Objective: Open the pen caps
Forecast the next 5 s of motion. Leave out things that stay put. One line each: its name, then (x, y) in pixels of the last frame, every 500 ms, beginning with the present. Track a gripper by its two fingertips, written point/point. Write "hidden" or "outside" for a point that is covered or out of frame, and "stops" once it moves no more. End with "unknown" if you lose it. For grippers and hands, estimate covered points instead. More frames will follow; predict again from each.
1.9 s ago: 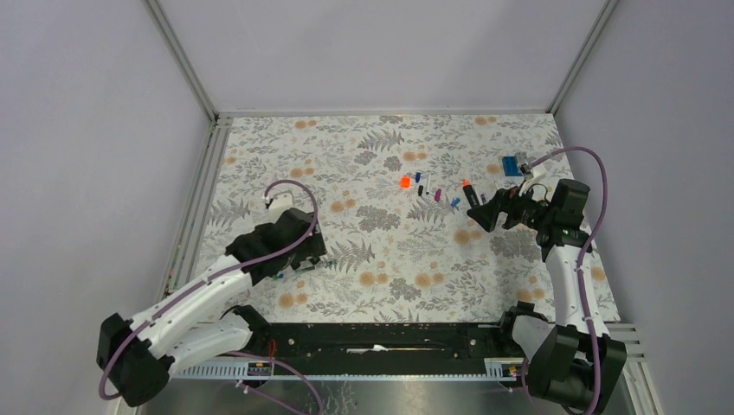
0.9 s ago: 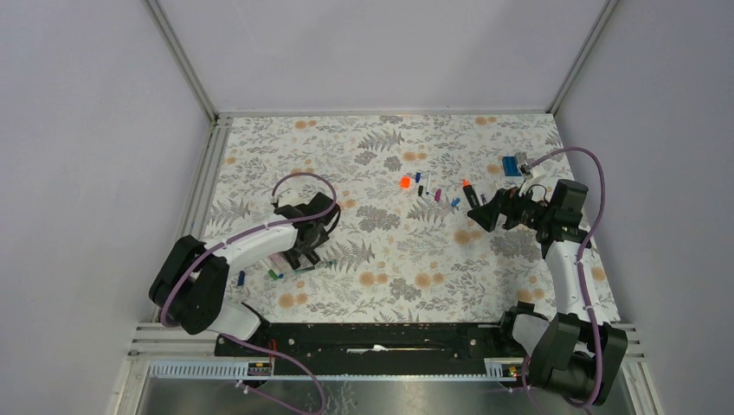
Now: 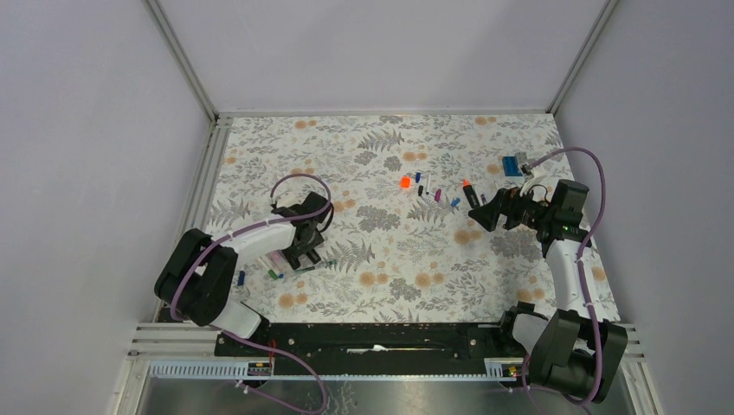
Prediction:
black highlighter with pink tip: (311, 253) (311, 253) (323, 240) (346, 231) (376, 225) (407, 219) (422, 217) (438, 215) (446, 215) stops
pink highlighter cap: hidden hidden (322, 216) (341, 212) (374, 207) (406, 202) (423, 199) (439, 197) (442, 198) (440, 198) hidden
robot's left gripper: (302, 250)/(312, 244) (304, 248)/(311, 244) (313, 237)/(320, 233) (349, 220)/(355, 217) (389, 219)/(395, 216) (412, 215)/(417, 213) (423, 212)/(428, 211) (441, 210)/(445, 208) (444, 214)/(449, 212) (443, 215)/(449, 212) (435, 215)/(456, 206)
robot's right gripper: (470, 211)/(489, 205) (470, 211)/(490, 204) (470, 212)/(489, 206) (467, 215)/(484, 208) (460, 219)/(473, 211) (450, 224)/(462, 216) (446, 224)/(456, 218) (436, 226)/(446, 220) (436, 224)/(448, 219) (439, 223)/(441, 222) (438, 223)/(440, 222)

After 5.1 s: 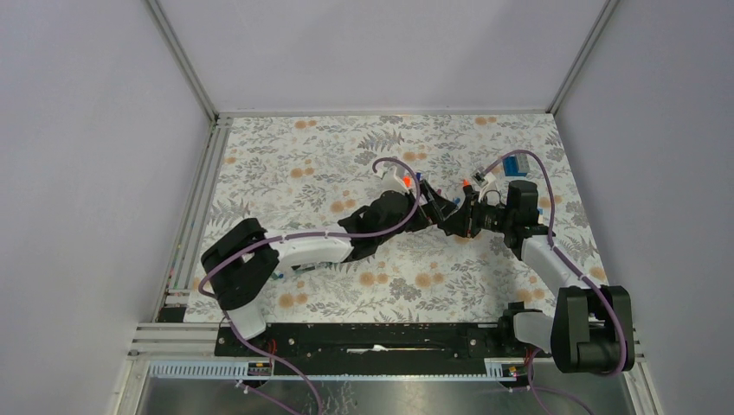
black highlighter with pink tip: (445, 218) (442, 221) (440, 223) (440, 224) (441, 225) (441, 224) (436, 219) (433, 217) (432, 227) stops
pink highlighter cap: hidden (432, 204) (430, 207) (430, 208) (431, 209) (432, 208) (427, 203) (407, 181) (356, 123) (356, 129) (352, 137)
robot's left gripper: (431, 214)/(455, 205) (400, 207)/(427, 206) (387, 206)/(403, 213) (414, 206)/(426, 219) (431, 209)/(435, 215) (435, 209)/(436, 210) (427, 197)/(427, 198) (419, 193)/(420, 195) (357, 124)/(358, 126) (357, 129)/(358, 131) (353, 134)/(354, 136)

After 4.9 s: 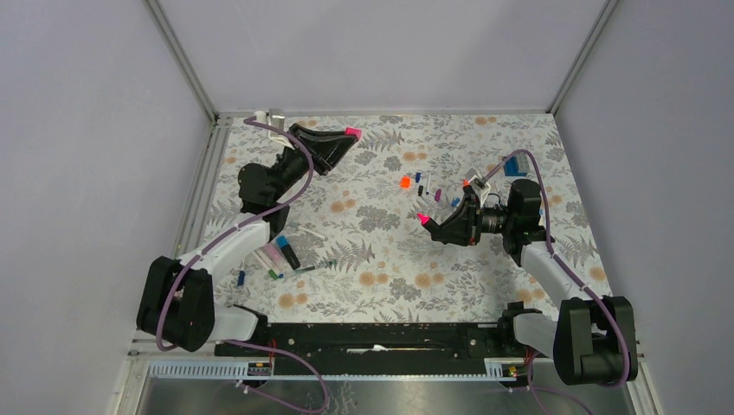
black highlighter with pink tip: (432, 227) (434, 228) (435, 227) (436, 226) (439, 223) (449, 219) (456, 220) (472, 218) (483, 219) (485, 221) (476, 227)
pink highlighter cap: (353, 133) (350, 148) (350, 160) (350, 169) (352, 176) (361, 187) (383, 206) (408, 211) (424, 210) (416, 219) (407, 224)
robot's left gripper: (354, 133)/(355, 135) (351, 148)/(352, 150) (350, 163)/(351, 164) (350, 170)/(351, 172) (352, 176)/(353, 177) (363, 187)/(363, 189) (380, 204)/(381, 205) (406, 216)/(408, 216) (425, 214)/(427, 213) (413, 224)/(416, 224) (408, 219)/(411, 219)
robot's right gripper: (431, 236)/(431, 233) (432, 236)/(432, 234) (434, 235)/(435, 233) (435, 234)/(435, 232) (438, 231)/(439, 229) (448, 226)/(449, 224) (454, 227)/(455, 225) (463, 224)/(465, 224) (480, 224)/(482, 224) (486, 224)/(488, 224) (467, 232)/(469, 232)

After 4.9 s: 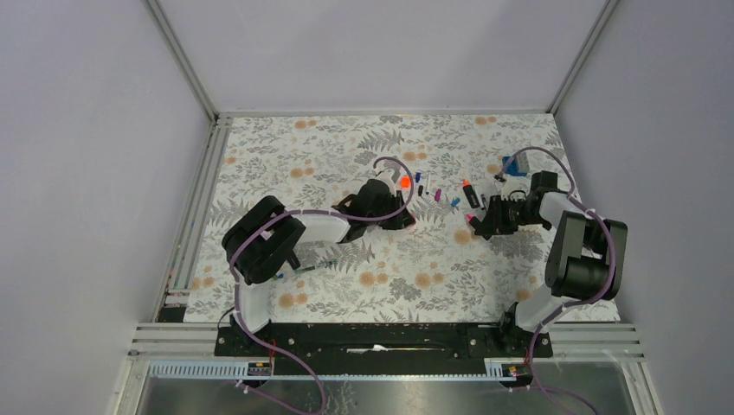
black highlighter with pink tip: (478, 227) (467, 229) (462, 232) stops
pink highlighter cap: (409, 225) (399, 221) hidden (388, 214) stops
robot's left gripper: (411, 220)/(413, 221) (396, 217)/(399, 217) (389, 217)/(398, 217) (384, 200)/(401, 201) (348, 187)/(377, 189) (316, 206)/(345, 205) (299, 230)/(331, 225) (304, 239)/(320, 227) (306, 235)/(319, 224) (309, 237)/(319, 229) (317, 230)/(319, 228)
robot's right gripper: (476, 232)/(478, 232) (459, 235)/(461, 235) (459, 235)/(467, 235) (468, 226)/(485, 225) (470, 221)/(491, 214) (473, 213)/(494, 208) (470, 212)/(488, 207) stops

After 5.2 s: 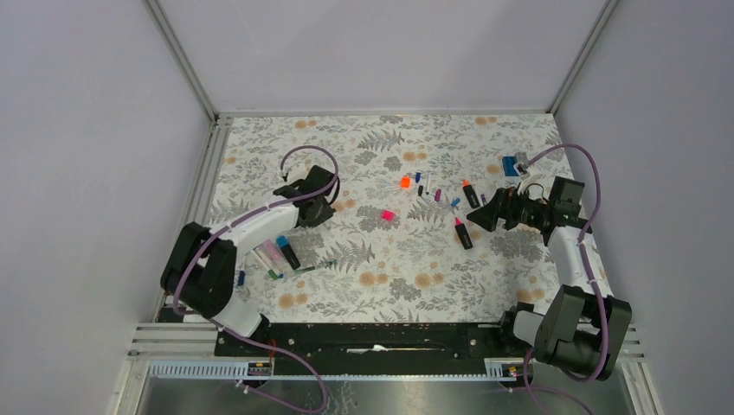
thin white pen: hidden hidden (450, 220) (453, 223) (455, 220) (455, 222) (454, 229) (453, 235) stops
small grey pen cap: hidden hidden (453, 205) (456, 208) (455, 205) (455, 207) (454, 211) (453, 214) (453, 214) (452, 205) (427, 134)
robot's left gripper: (323, 218)/(325, 216) (369, 221)/(372, 220) (432, 215)/(434, 216) (453, 226)/(455, 227) (455, 221)/(457, 222) (455, 221)/(461, 223) (417, 196)/(437, 212) (443, 201)/(455, 205) (458, 208)/(460, 209) (457, 202)/(458, 203) (404, 86)/(406, 86)
robot's right gripper: (468, 215)/(485, 209) (466, 220)/(481, 207) (463, 221)/(469, 210) (457, 211)/(460, 206) (450, 210)/(451, 209) (449, 212)/(449, 211) (447, 224)/(447, 223) (444, 231)/(444, 230) (443, 232)/(443, 231) (443, 230)/(443, 228) (440, 237)/(440, 236)

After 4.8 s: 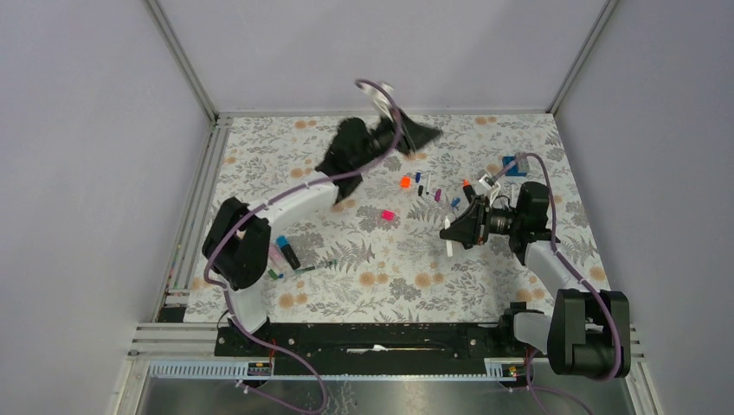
thin white pen: (448, 237) (463, 229) (483, 226) (482, 233) (477, 240) stops
small grey pen cap: (440, 133) (398, 138) (405, 203) hidden (407, 226) stops
robot's left gripper: (441, 131)/(442, 132) (394, 131)/(396, 132) (402, 200)/(404, 200) (411, 222)/(413, 221) (403, 221)/(411, 221) (399, 212)/(409, 212) (353, 207)/(377, 207) (303, 237)/(331, 224) (284, 245)/(306, 233) (281, 253)/(300, 242) (288, 252)/(300, 246)
robot's right gripper: (440, 233)/(440, 232) (456, 224)/(457, 223) (478, 229)/(480, 228) (479, 230)/(482, 230) (475, 235)/(479, 234) (474, 231)/(483, 229) (471, 228)/(484, 222) stops

